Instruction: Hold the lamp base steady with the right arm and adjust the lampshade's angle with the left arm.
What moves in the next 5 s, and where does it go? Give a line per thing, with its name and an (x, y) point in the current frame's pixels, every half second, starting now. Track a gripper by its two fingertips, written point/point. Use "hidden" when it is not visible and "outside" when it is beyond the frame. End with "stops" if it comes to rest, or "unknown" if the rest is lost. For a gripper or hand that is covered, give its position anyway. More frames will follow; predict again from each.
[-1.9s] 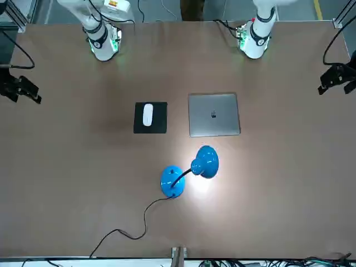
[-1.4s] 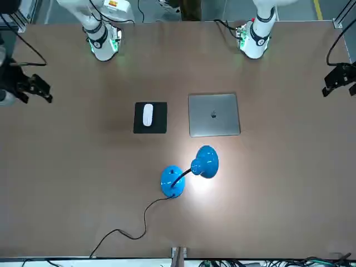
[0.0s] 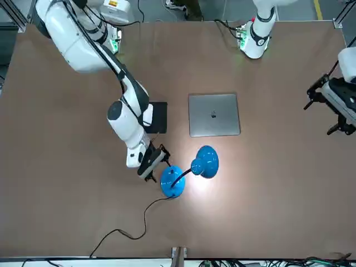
left gripper: (170, 166)/(156, 182) (175, 176)/(163, 193) (176, 182)/(168, 195) (176, 186)/(171, 195) (176, 188)/(174, 195) stops
right gripper: (304, 109)/(328, 134) (276, 110)/(292, 140) (247, 120)/(259, 153) (227, 134)/(238, 166) (209, 146)/(219, 176) (203, 146)/(212, 176) (198, 146)/(207, 175) (196, 150)/(204, 178) (193, 154)/(202, 181) (191, 158)/(201, 185) (190, 159)/(199, 184)

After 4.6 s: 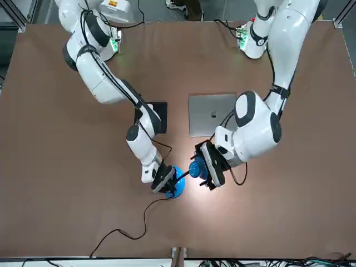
blue lampshade: (204, 164) (204, 164) (204, 164) (204, 164) (204, 164) (204, 164) (204, 160) (202, 157) (201, 155) (200, 153) (199, 152)
right gripper: (191, 159)/(200, 185) (190, 160)/(198, 184) (188, 161)/(196, 183) (187, 162)/(195, 182) (186, 162)/(194, 181) (187, 164)/(194, 180) (188, 161)/(194, 175) (186, 160)/(192, 174) (186, 160)/(194, 173) stops

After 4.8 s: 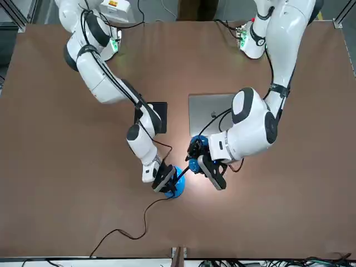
left gripper: (176, 189)/(174, 194) (176, 189)/(174, 194) (176, 189)/(174, 194) (176, 189)/(174, 194) (176, 189)/(174, 194) (176, 189)/(174, 194) (176, 189)/(173, 195) (176, 188)/(170, 196) (175, 183)/(165, 194) (174, 179)/(161, 193) (153, 166)/(137, 179)
right gripper: (186, 160)/(195, 172) (186, 161)/(196, 171) (187, 163)/(196, 169) (185, 163)/(197, 170) (192, 150)/(208, 166) (230, 124)/(251, 139) (286, 106)/(311, 113) (309, 101)/(335, 107) (314, 106)/(340, 109) (319, 110)/(345, 110) (319, 109)/(345, 108)

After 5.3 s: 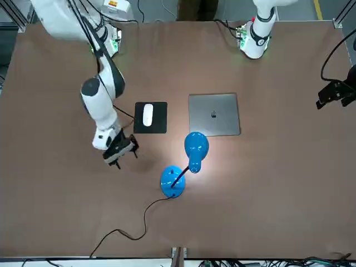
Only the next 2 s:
left gripper: (137, 157)/(120, 169) (103, 137)/(83, 143) (69, 117)/(47, 117) (49, 105)/(26, 102) (51, 106)/(28, 103)

